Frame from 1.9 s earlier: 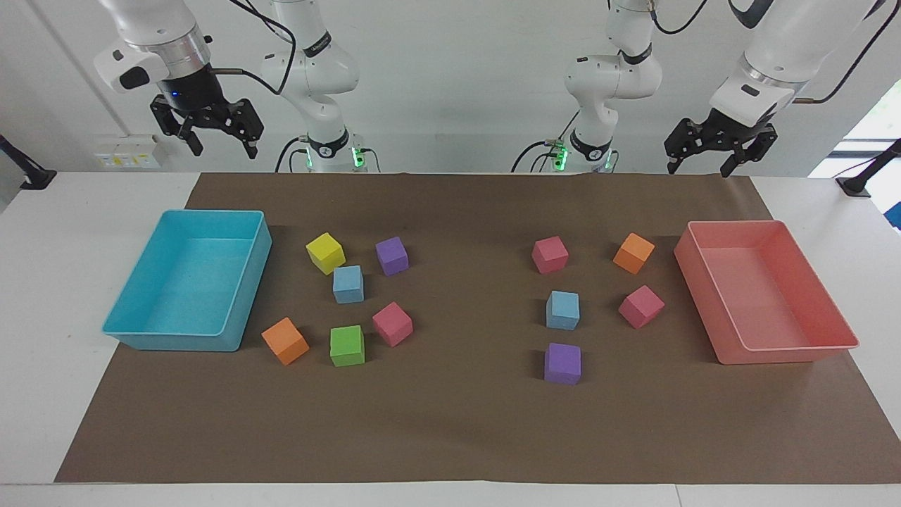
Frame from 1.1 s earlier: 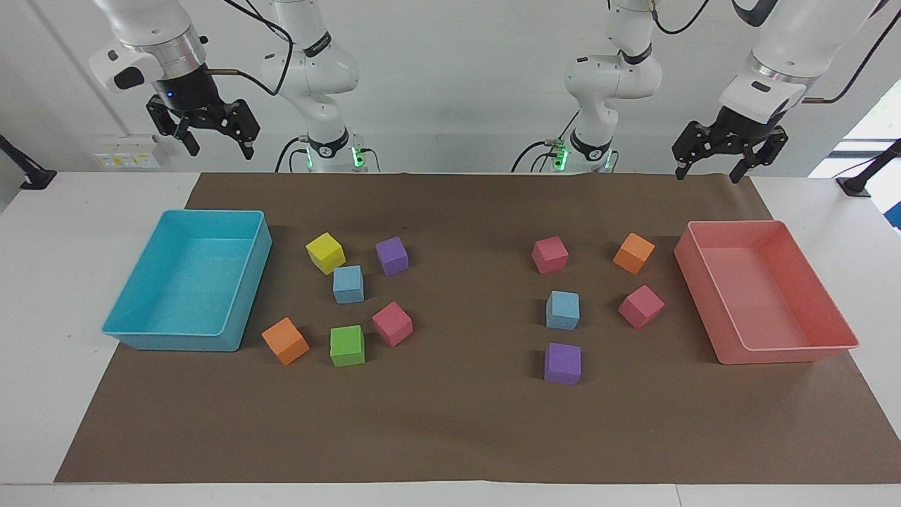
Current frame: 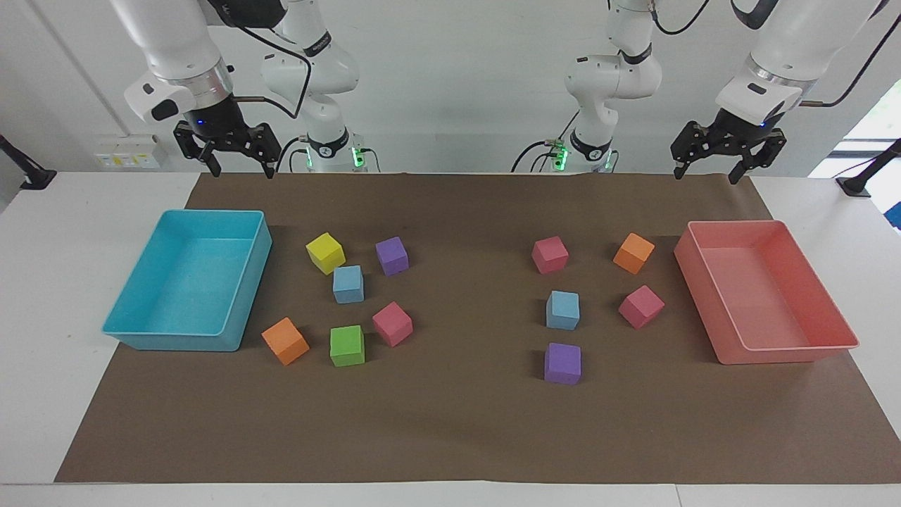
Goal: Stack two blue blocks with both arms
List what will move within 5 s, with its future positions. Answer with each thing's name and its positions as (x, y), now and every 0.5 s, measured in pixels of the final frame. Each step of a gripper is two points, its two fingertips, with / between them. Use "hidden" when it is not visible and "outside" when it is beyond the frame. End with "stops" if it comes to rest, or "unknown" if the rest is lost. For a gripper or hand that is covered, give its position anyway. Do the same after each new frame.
blue block: (348, 284) (348, 284) (348, 284) (348, 284) (348, 284) (348, 284) (348, 284) (347, 284) (342, 280) (335, 262) (364, 258)
robot's right gripper: (220, 173)/(269, 175) (250, 202)/(298, 202) (287, 246)/(332, 244) (306, 270)/(347, 270) (319, 282)/(358, 282) (328, 284)/(365, 283) (329, 284)/(366, 282) (337, 286)/(359, 284) (334, 285)/(357, 283) (323, 259)/(349, 257) (346, 258)/(373, 255)

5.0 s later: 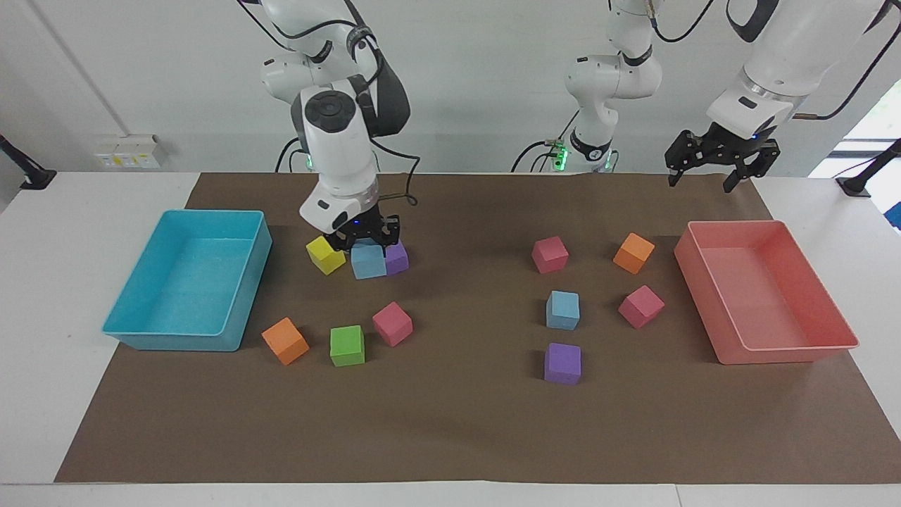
blue block: (367, 258) (431, 265) (459, 275) (472, 286) stops
robot's left gripper: (675, 183)/(726, 188) (675, 183)/(726, 188) (675, 183)/(726, 188) (675, 183)/(726, 188) (674, 183)/(725, 188) (674, 183)/(725, 188) (678, 189)/(731, 194) (670, 200)/(723, 206) (647, 225)/(699, 233) (603, 247)/(650, 257) (573, 276)/(616, 283)
robot's right gripper: (352, 258)/(379, 255) (416, 266)/(440, 264) (447, 275)/(471, 275) (456, 287)/(479, 286) (460, 290)/(483, 288) (458, 291)/(480, 289) (458, 291)/(481, 288) (461, 289)/(483, 286) (461, 288)/(482, 286) (452, 287)/(489, 284) (438, 281)/(478, 278)

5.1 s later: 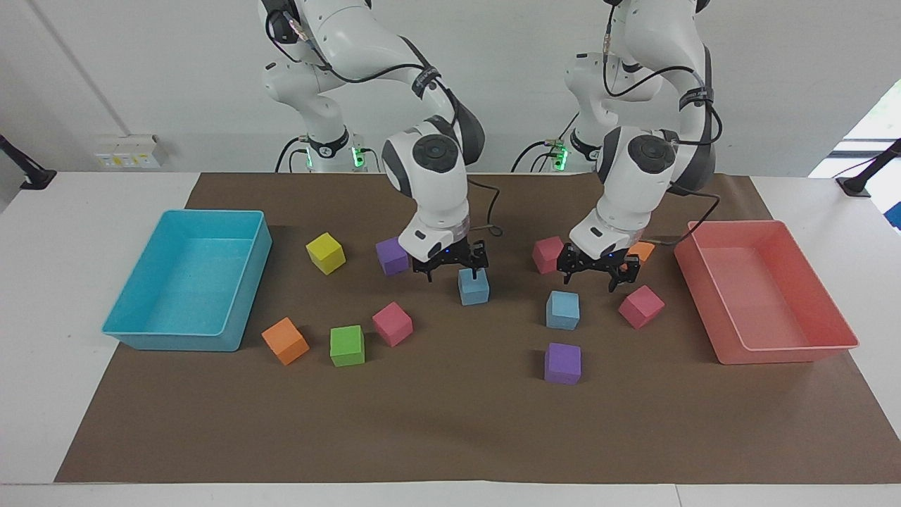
blue block: (563, 310) (563, 310) (563, 310) (563, 310) (562, 310) (562, 310) (562, 310) (565, 303) (548, 286) (509, 274) (486, 270)
robot's left gripper: (569, 282)/(611, 289) (551, 298)/(590, 303) (548, 304)/(588, 308) (539, 316)/(576, 319) (540, 318)/(577, 320) (541, 317)/(579, 320) (544, 316)/(577, 318) (551, 313)/(574, 314) (536, 293)/(561, 293) (492, 279)/(516, 278) (474, 279)/(497, 278)
robot's right gripper: (432, 280)/(472, 278) (405, 282)/(445, 273) (409, 284)/(442, 272) (429, 280)/(435, 277) (431, 284)/(432, 283) (435, 286)/(435, 286) stops

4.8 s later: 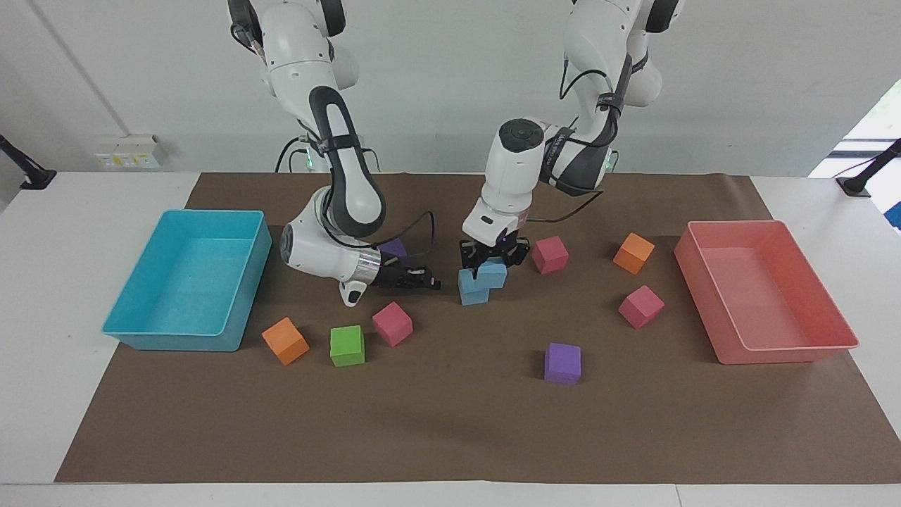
robot's left gripper: (476, 278)/(500, 276) (466, 280)/(489, 278) (463, 281)/(486, 278) (463, 280)/(486, 277) (464, 280)/(487, 278) (464, 280)/(487, 278) (463, 280)/(486, 277) (460, 279)/(489, 276) (456, 278)/(493, 274) (463, 268)/(501, 264) (523, 248)/(564, 246)

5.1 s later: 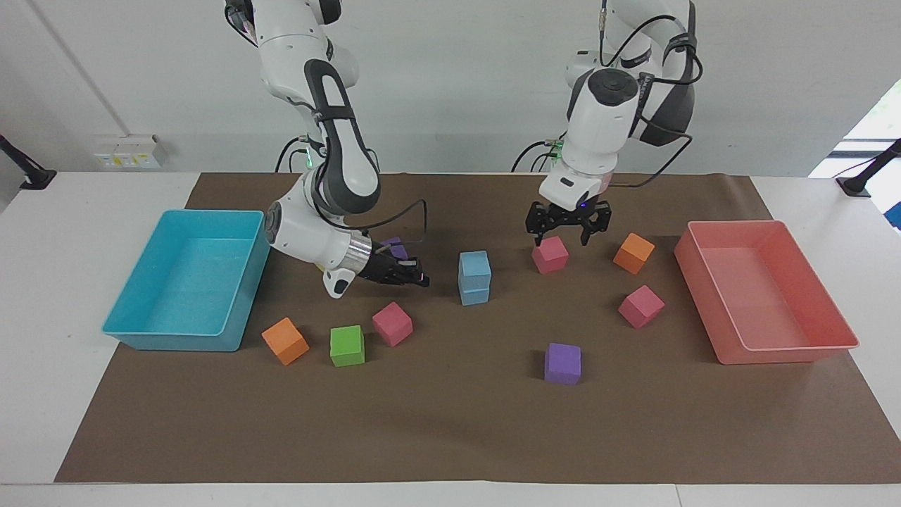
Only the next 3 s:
robot's left gripper: (542, 244)/(584, 243) (627, 228)/(673, 230) (676, 200)/(725, 204) (680, 192)/(729, 196) (686, 188)/(734, 191) (691, 181)/(740, 184) (692, 182)/(741, 185)
robot's right gripper: (425, 284)/(425, 284) (378, 284)/(398, 279) (314, 276)/(356, 268) (284, 245)/(332, 238) (243, 207)/(294, 204) (207, 172)/(259, 172) (199, 157)/(251, 158)

